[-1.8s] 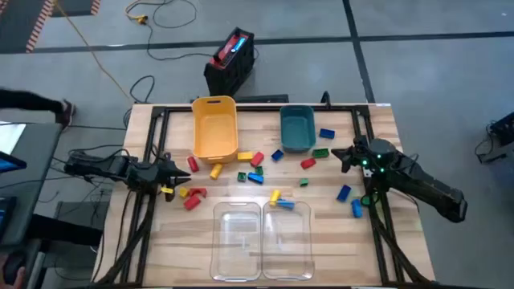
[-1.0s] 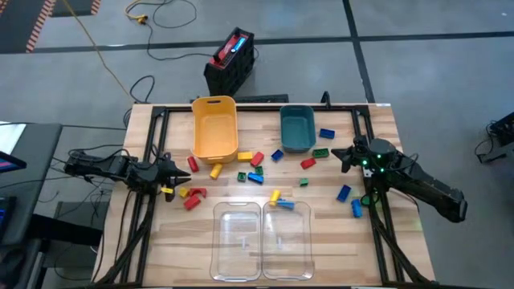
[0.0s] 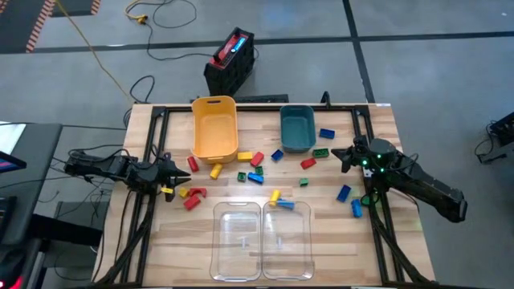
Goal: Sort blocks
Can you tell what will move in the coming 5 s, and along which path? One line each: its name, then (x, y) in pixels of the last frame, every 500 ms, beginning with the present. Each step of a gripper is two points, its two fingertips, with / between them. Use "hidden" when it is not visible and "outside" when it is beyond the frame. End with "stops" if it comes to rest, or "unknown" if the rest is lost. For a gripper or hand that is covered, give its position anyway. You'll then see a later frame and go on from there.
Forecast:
robot's left gripper: (191, 175)/(191, 179) (191, 176)/(191, 179) (191, 176)/(191, 179) (195, 167)/(195, 170) (195, 157)/(196, 160) (193, 154)/(195, 157) (194, 158)/(195, 161) (203, 168)/(204, 171) (191, 192)/(194, 201) (187, 196)/(192, 208) (188, 194)/(194, 206)
robot's right gripper: (331, 151)/(331, 150) (330, 149)/(331, 149) (330, 146)/(330, 146) (330, 145)/(330, 145) (329, 146)/(329, 145) (321, 149)/(322, 148) (315, 149)/(315, 148) (311, 147)/(314, 141) (310, 156)/(312, 146) (310, 160)/(312, 151) (310, 161)/(312, 151)

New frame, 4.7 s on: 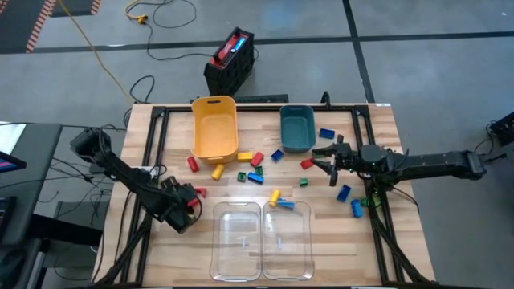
red rectangular block: (191, 202) (194, 201) (197, 200) (201, 195) (204, 173) (207, 151) (211, 133) (216, 125) (218, 122) (217, 129) (217, 129)
red arch block: (198, 192) (201, 187) (204, 182) (206, 177) stops
robot's left gripper: (186, 192)/(192, 204) (188, 195)/(194, 206) (194, 192)/(200, 204) (197, 197)/(200, 203) (196, 181)/(199, 186) (211, 147)/(214, 153) (210, 128)/(214, 133) (214, 122)/(217, 126) (214, 127)/(218, 131) (206, 119)/(212, 127) (197, 159)/(203, 166)
robot's right gripper: (310, 161)/(312, 151) (310, 161)/(312, 151) (310, 161)/(312, 151) (310, 161)/(312, 151) (309, 161)/(311, 152) (300, 162)/(303, 153) (301, 157)/(304, 148) (301, 156)/(304, 147) (304, 155)/(306, 145) (306, 151)/(309, 141) (307, 148)/(310, 139)

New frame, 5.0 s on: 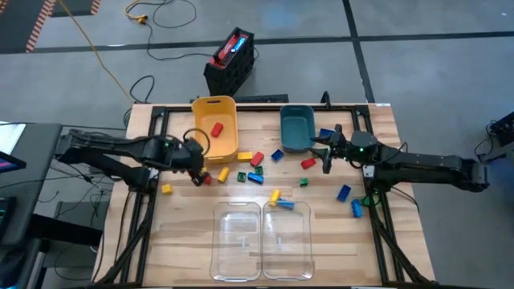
red arch block: (206, 177) hidden hidden hidden hidden hidden hidden (210, 142) (213, 125) hidden (208, 123)
robot's left gripper: (197, 159)/(203, 166) (196, 178)/(204, 184) (203, 172)/(204, 183) (207, 169)/(205, 181) (208, 171)/(205, 182) (207, 177)/(206, 183) (207, 174)/(205, 181) (209, 137)/(210, 144) (204, 120)/(206, 125) stops
robot's right gripper: (307, 148)/(310, 139) (304, 158)/(306, 148) stops

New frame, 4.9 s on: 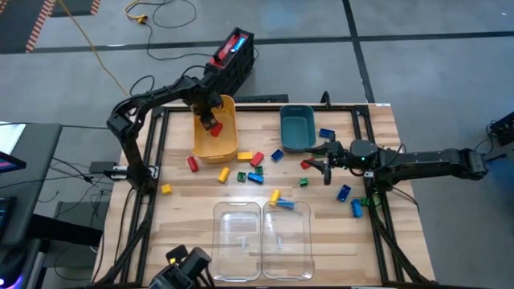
robot's left gripper: (205, 116)/(208, 121) (205, 119)/(208, 126) (209, 109)/(212, 118) (208, 138)/(212, 148) (211, 157)/(214, 167) (205, 159)/(209, 169) (202, 157)/(205, 167) stops
robot's right gripper: (303, 161)/(305, 151) (303, 161)/(305, 151) (309, 154)/(313, 145) (326, 181)/(330, 170) (307, 181)/(310, 169) (302, 182)/(304, 169) (300, 187)/(302, 175) (299, 189)/(301, 178) (303, 180)/(303, 177) (297, 133)/(299, 129) (292, 122)/(294, 119)

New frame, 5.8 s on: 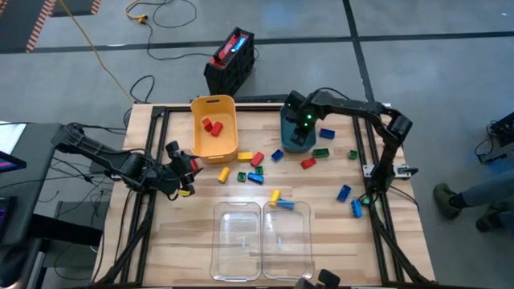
robot's right gripper: (298, 137)/(301, 131) (310, 131)/(316, 122) (323, 160)/(328, 150) (322, 161)/(323, 149) (322, 156)/(323, 145) (322, 159)/(323, 149) (322, 157)/(322, 151) (326, 152)/(326, 147) (326, 128)/(328, 122) (298, 133)/(299, 128) (290, 131)/(291, 127)

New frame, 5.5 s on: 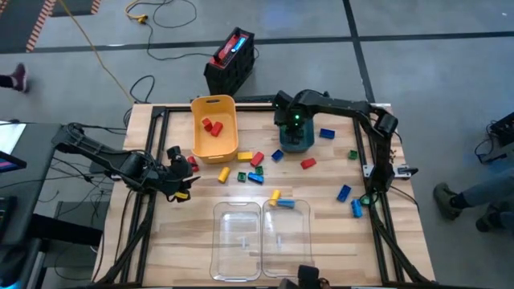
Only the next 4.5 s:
robot's left gripper: (198, 166)/(201, 176) (198, 167)/(200, 178) (199, 167)/(201, 178) (199, 168)/(202, 178) (201, 170)/(204, 180) (201, 172)/(204, 182) (201, 169)/(204, 179) (214, 157)/(217, 167) (217, 160)/(220, 170) (218, 160)/(222, 171)
robot's right gripper: (290, 135)/(291, 126) (296, 127)/(300, 116) (319, 132)/(325, 123) (326, 134)/(332, 125) (327, 139)/(332, 130) (329, 133)/(333, 122) (329, 130)/(332, 119) (329, 130)/(333, 119) (326, 133)/(330, 122) (322, 136)/(326, 126)

